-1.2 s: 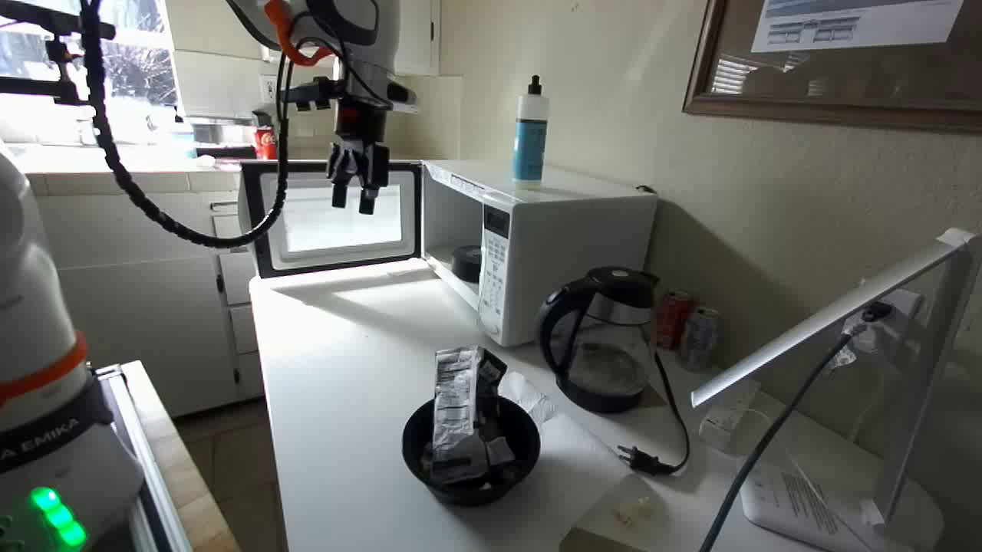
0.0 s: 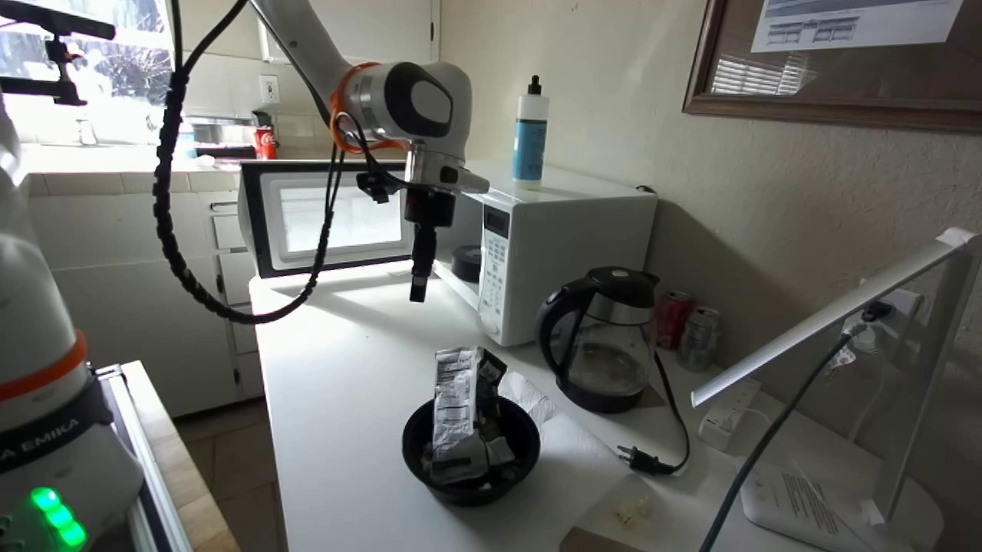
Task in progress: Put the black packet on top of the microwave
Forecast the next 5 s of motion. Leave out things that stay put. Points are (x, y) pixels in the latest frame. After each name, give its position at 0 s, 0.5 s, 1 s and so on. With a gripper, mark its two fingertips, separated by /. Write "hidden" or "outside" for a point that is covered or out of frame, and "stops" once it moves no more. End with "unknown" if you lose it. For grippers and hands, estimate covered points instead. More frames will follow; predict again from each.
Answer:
black and silver snack packet: (468, 416) (468, 416) (468, 416) (468, 416) (466, 414) (454, 386) (442, 359) (463, 224) (449, 168) (448, 138) (458, 102)
gripper: (420, 301)/(420, 294) (444, 343)/(456, 340) (447, 349)/(457, 346) (452, 359)/(455, 355) (456, 363)/(457, 362) (442, 352)/(442, 352) (428, 301)/(428, 301) (432, 176)/(432, 176) (415, 137)/(415, 137) (414, 102)/(414, 102) (432, 73)/(432, 73)

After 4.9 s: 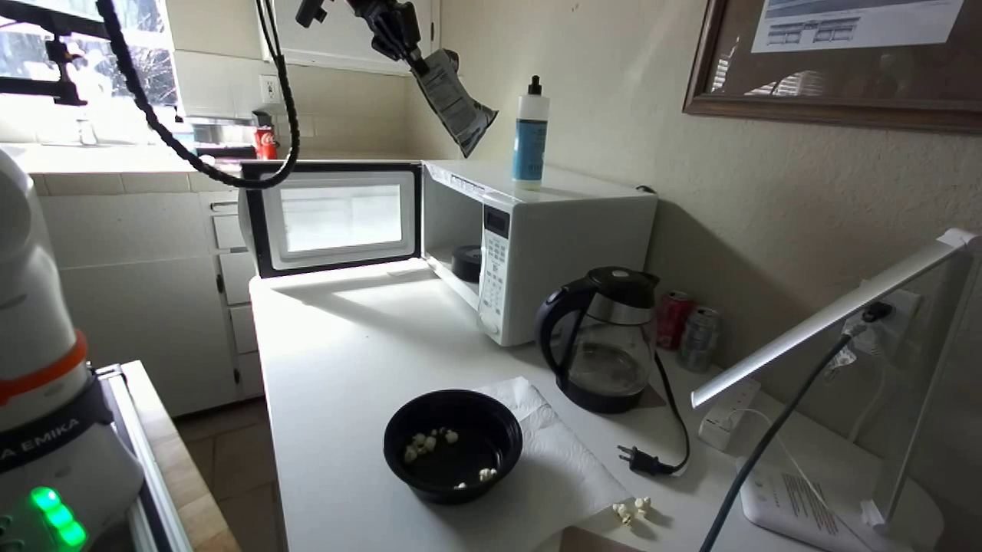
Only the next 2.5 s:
black and silver snack packet: (456, 103) (466, 100) (473, 104) (482, 130) (486, 147) (476, 158)
gripper: (427, 72)/(426, 72) (438, 71)/(437, 72) (452, 76)/(452, 76) (469, 105)/(469, 105) (483, 110)/(475, 121) (471, 103)/(444, 124)

